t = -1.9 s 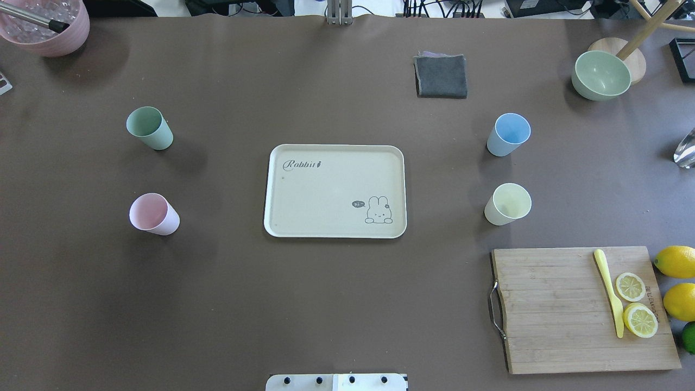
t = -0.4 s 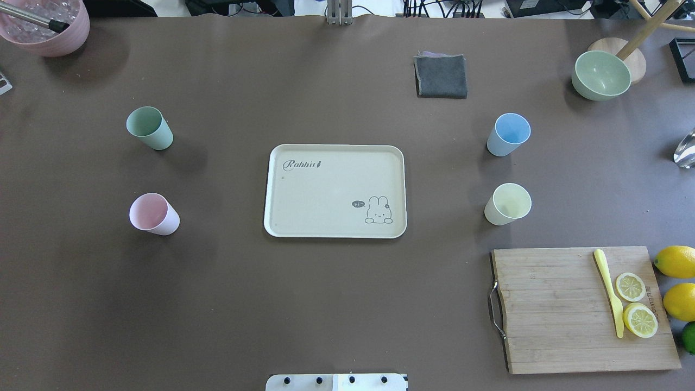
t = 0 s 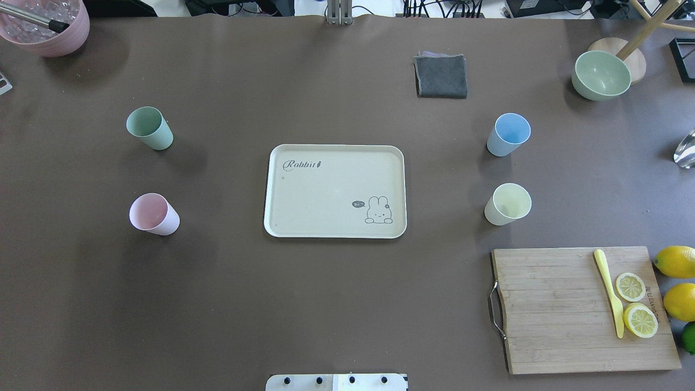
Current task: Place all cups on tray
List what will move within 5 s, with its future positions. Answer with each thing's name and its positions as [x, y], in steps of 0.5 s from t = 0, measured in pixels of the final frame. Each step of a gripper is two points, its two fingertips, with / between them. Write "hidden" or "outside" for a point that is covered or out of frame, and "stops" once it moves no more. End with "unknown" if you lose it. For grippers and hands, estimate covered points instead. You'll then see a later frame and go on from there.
pink cup: [154, 214] [154, 214] [154, 214] [154, 214] [154, 214] [154, 214] [153, 216] [208, 198] [266, 197] [288, 199] [286, 198]
pale yellow cup: [508, 204] [508, 204] [508, 204] [508, 204] [508, 204] [509, 203] [509, 203] [474, 186] [414, 191] [390, 201] [389, 202]
robot's left gripper: outside outside/[13, 145] [44, 145]/[85, 148] [94, 163]/[134, 166] [107, 180]/[148, 184] [114, 201]/[151, 207] [128, 215]/[139, 217] [190, 196]/[192, 196] [257, 198]/[258, 198] [272, 197]/[274, 197] [232, 179]/[262, 180]
robot's right gripper: outside [664, 159]/outside [577, 163]/[612, 155] [524, 180]/[559, 173] [516, 196]/[549, 189] [521, 202]/[536, 198] [525, 201]/[527, 201] [491, 182]/[492, 182] [422, 190]/[424, 190] [403, 200]/[406, 200] [420, 166]/[455, 165]

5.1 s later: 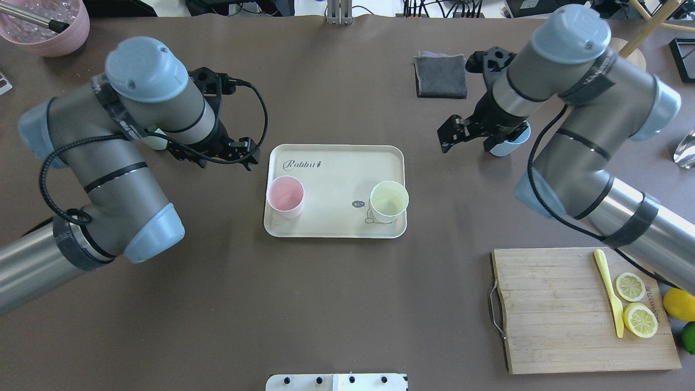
green cup: [150, 128] [150, 128] [150, 128] [150, 128] [150, 128] [172, 128] [222, 126] [277, 148] [288, 158] stops
blue cup: [508, 135] [508, 135] [508, 135] [508, 135] [504, 132] [474, 128] [425, 131] [394, 150] [389, 157] stops
robot's left gripper: [207, 162]/[247, 165] [125, 109]/[169, 121] [108, 100]/[151, 111] [104, 98]/[146, 108] [109, 109]/[145, 119] [142, 127]/[146, 128] [199, 121]/[200, 121] [266, 151]/[268, 151] [274, 160]/[282, 160] [225, 133]/[264, 134] [99, 106]/[141, 116]
robot's right gripper: [446, 150]/[484, 148] [532, 117]/[570, 111] [534, 121]/[572, 116] [517, 132]/[552, 129] [515, 133]/[534, 132] [494, 120]/[495, 120] [438, 129]/[439, 130] [408, 153]/[409, 153] [398, 162]/[410, 162] [431, 123]/[469, 127] [553, 113]/[589, 110]

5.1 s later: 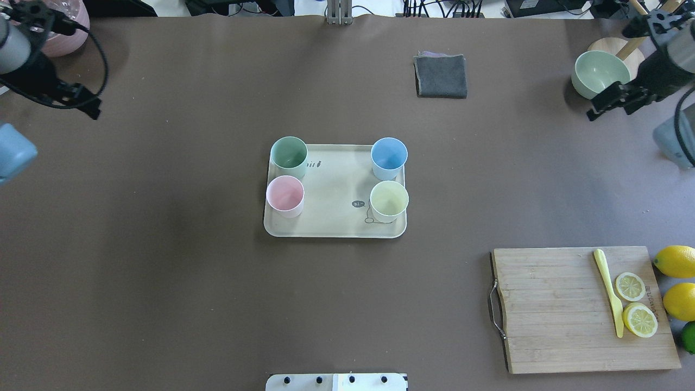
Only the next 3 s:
robot's left gripper: [54, 102]/[97, 115] outside outside outside stops
robot's right gripper: [589, 117]/[625, 111] [688, 137]/outside outside outside outside outside outside

